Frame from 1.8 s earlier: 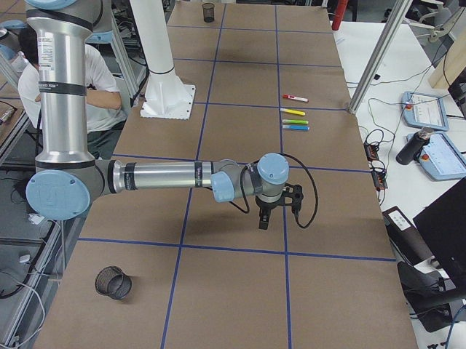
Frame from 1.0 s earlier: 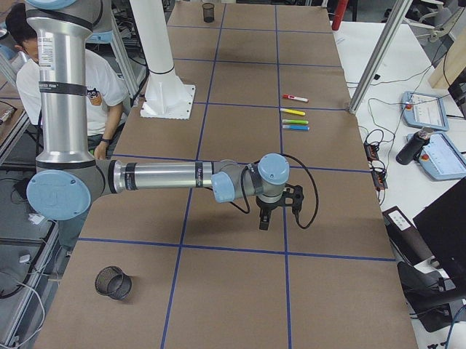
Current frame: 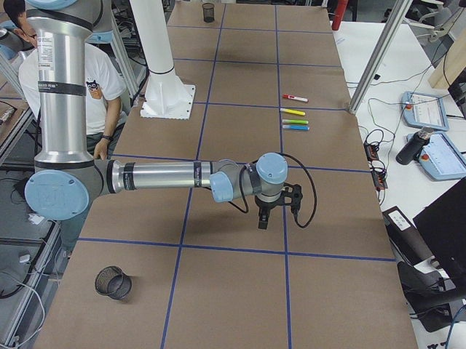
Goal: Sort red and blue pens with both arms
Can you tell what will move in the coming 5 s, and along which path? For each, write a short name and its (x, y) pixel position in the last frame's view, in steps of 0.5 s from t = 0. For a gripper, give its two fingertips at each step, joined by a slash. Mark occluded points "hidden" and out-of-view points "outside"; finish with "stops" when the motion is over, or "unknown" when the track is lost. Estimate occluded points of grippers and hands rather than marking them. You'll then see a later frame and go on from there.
robot's left gripper: outside/(265, 3) (273, 10)/(268, 15) (274, 25)/(270, 30) (275, 50)/(272, 56) (281, 73)/(277, 81) (287, 84)/(284, 91) (289, 88)/(286, 95) (289, 91)/(286, 97) stops
robot's right gripper: (265, 201)/(263, 224) (264, 200)/(262, 222) (261, 192)/(261, 213) (260, 185)/(261, 206) (259, 185)/(260, 206) (260, 186)/(262, 207) (260, 187)/(261, 207) (259, 188)/(260, 209) stops

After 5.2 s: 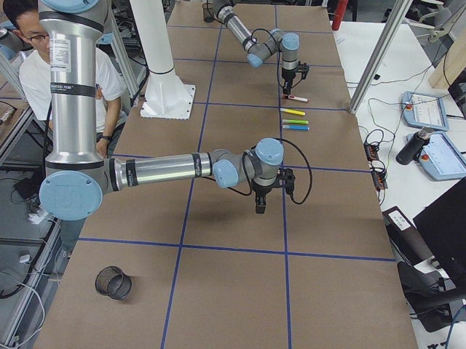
red and white pen: (296, 98) (296, 98) (296, 97) (291, 89) (289, 75) (290, 54) (290, 34) (283, 16) (268, 9) (253, 7) (240, 5)
robot's left gripper: (287, 95)/(285, 100) (286, 96)/(285, 99) (286, 96)/(286, 98) (283, 91)/(283, 92) (276, 75)/(276, 76) (281, 56)/(281, 57) (282, 36)/(283, 37) (276, 17)/(276, 19) (260, 10)/(260, 11) (244, 7)/(244, 8) (231, 6)/(231, 7)

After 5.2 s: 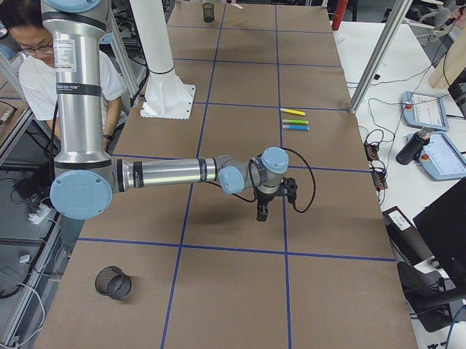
red and white pen: (235, 4) hidden hidden hidden hidden (207, 6) (209, 11) stops
robot's left gripper: (228, 4)/(228, 6) outside outside outside outside outside outside/(206, 0) outside/(218, 3) (227, 1)/(232, 4) outside/(245, 3) outside/(254, 1)
robot's right gripper: (259, 198)/(259, 219) (262, 198)/(262, 218) (266, 196)/(267, 215) (268, 194)/(269, 214) (268, 194)/(269, 214) (268, 195)/(270, 214) (269, 195)/(270, 215) (269, 194)/(271, 213) (270, 193)/(271, 212) (274, 183)/(275, 202) (279, 158)/(281, 174)

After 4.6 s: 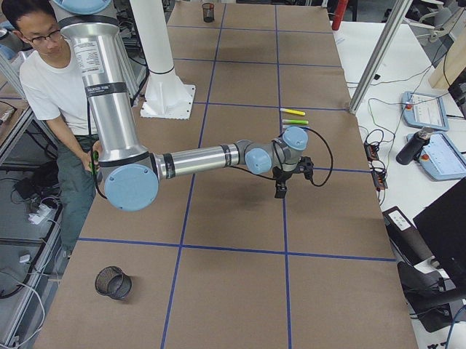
blue pen: (296, 127) (296, 127) (296, 127) (296, 127) (296, 127) (296, 127) (299, 128) (301, 128) (299, 162) (298, 199) (290, 229)
robot's right gripper: (275, 178)/(277, 197) (281, 152)/(282, 167) (284, 127)/(283, 141) (281, 123)/(280, 135) (285, 122)/(284, 133) (285, 123)/(284, 133) (284, 127)/(284, 129) (289, 126)/(288, 128) (291, 141)/(291, 144) (290, 184)/(290, 187) (273, 232)/(273, 236)

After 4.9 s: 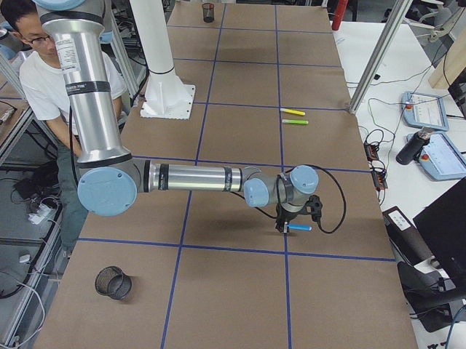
blue pen: (297, 227) (268, 236) (237, 245) (197, 247) (153, 255) (129, 264) (107, 273) (104, 276) (106, 278) (108, 279) (110, 281)
robot's left gripper: outside/(257, 0) outside/(258, 2) (268, 3)/(267, 7) (276, 4)/(275, 8) (281, 3)/(279, 7) (283, 2)/(281, 6) stops
robot's right gripper: (278, 223)/(278, 227) (253, 244)/(254, 248) (217, 236)/(216, 241) (179, 236)/(178, 240) (138, 244)/(137, 249) (106, 251)/(104, 256) (90, 264)/(88, 269) (92, 274)/(90, 279) (92, 271)/(90, 276) (99, 263)/(92, 281) (138, 253)/(129, 282)

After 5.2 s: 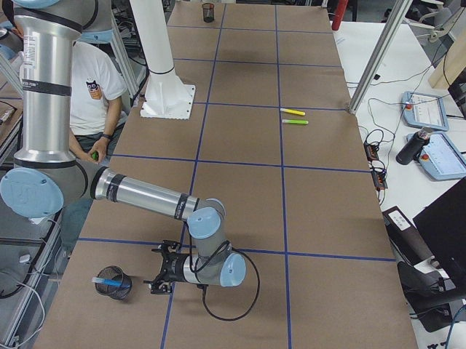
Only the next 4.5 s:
robot's left gripper: (281, 0)/(279, 4) (275, 1)/(273, 5) (273, 2)/(271, 5) outside/(272, 4) outside/(272, 2) stops
robot's right gripper: (154, 251)/(147, 280) (194, 252)/(195, 280) (228, 251)/(234, 277) (247, 246)/(254, 271) (252, 238)/(260, 263) (249, 226)/(255, 251) (248, 223)/(255, 248) stops

